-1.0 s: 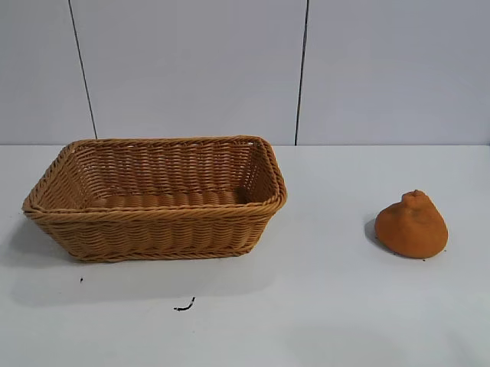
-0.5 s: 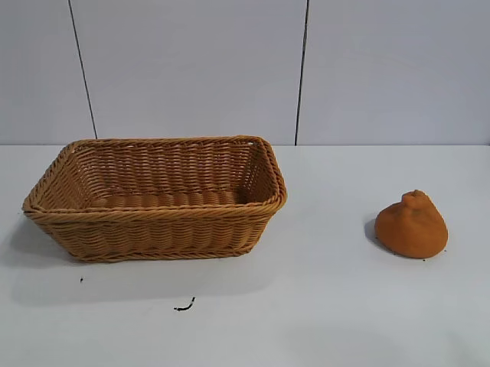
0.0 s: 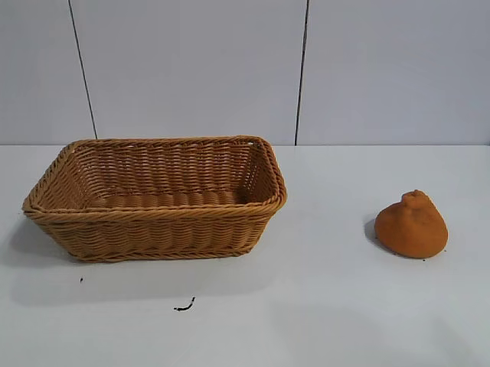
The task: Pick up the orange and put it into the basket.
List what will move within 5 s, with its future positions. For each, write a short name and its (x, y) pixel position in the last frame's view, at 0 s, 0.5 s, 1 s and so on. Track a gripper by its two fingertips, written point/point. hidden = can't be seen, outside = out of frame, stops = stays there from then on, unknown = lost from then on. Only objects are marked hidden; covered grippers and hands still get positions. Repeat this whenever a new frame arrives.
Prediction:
orange with knobbly top: (411, 226) (411, 226) (411, 226) (411, 226) (419, 210) (419, 150) (343, 93) (233, 120) (183, 181) (185, 199) (185, 201)
black robot gripper: outside outside (406, 168)/(485, 183) (396, 209)/(470, 223) (407, 207)/(458, 210) (416, 148)/(445, 134) (341, 92)/(370, 74) (232, 121)/(258, 104) (171, 174)/(209, 163) (189, 157)/(257, 152) (300, 108)/(368, 109)

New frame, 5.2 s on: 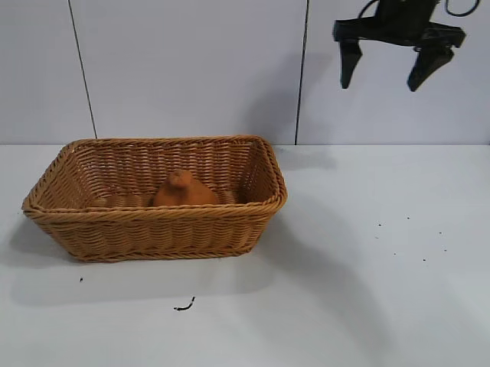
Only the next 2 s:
black robot gripper: (345, 88)/(413, 91) (394, 110)/(451, 114) (444, 132)/(488, 138) outside outside

